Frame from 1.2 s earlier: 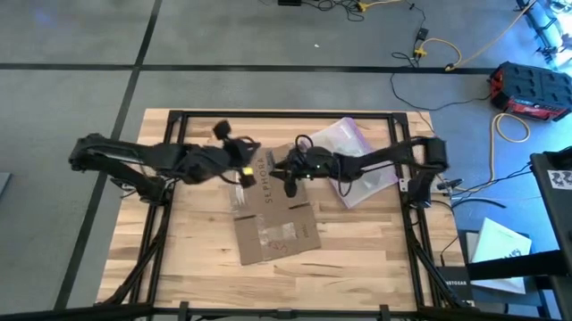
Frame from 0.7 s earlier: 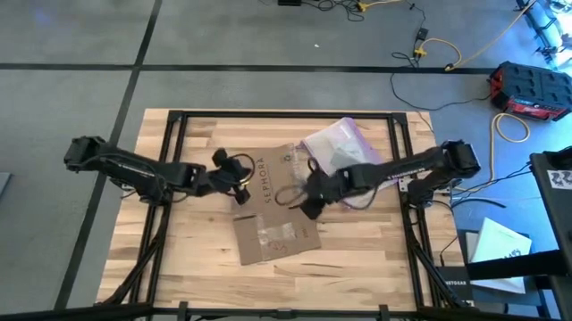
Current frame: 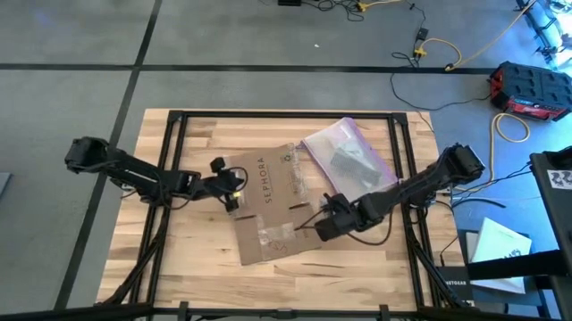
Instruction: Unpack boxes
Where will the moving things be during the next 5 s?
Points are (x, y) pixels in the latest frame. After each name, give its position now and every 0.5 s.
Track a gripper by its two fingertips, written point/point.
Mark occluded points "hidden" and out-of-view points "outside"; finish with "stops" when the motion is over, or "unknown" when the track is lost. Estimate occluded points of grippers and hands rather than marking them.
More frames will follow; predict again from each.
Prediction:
robot's left gripper: (245, 181)/(245, 181) (246, 178)/(246, 178) (246, 176)/(246, 176) (245, 177)/(245, 177) (254, 161)/(254, 161) (224, 122)/(224, 122) (191, 135)/(191, 135) (195, 149)/(195, 149) (200, 150)/(200, 150) (212, 150)/(212, 150) (217, 156)/(217, 156)
robot's right gripper: (329, 226)/(334, 223) (333, 235)/(338, 233) (330, 236)/(339, 231) (315, 209)/(320, 202) (278, 159)/(278, 159) (308, 113)/(308, 113) (383, 124)/(383, 124) (382, 141)/(382, 141) (369, 148)/(369, 148) (367, 151)/(367, 151) (359, 157)/(359, 157)

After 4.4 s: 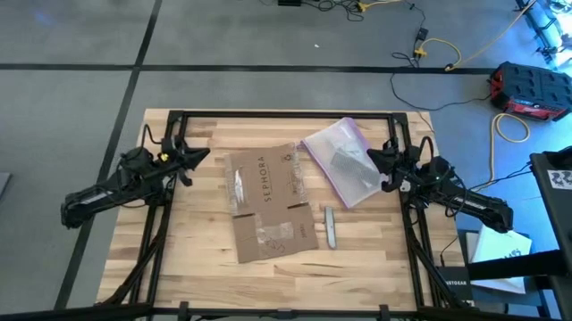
robot's left gripper: (211, 150)/(211, 150) (217, 156)/(217, 156) (219, 161)/(219, 161) (220, 158)/(220, 158) (222, 172)/(222, 172) stops
robot's right gripper: (367, 150)/(367, 150) (362, 154)/(362, 154) (355, 162)/(355, 162) (355, 162)/(355, 162) (354, 168)/(354, 168) (352, 175)/(352, 175) stops

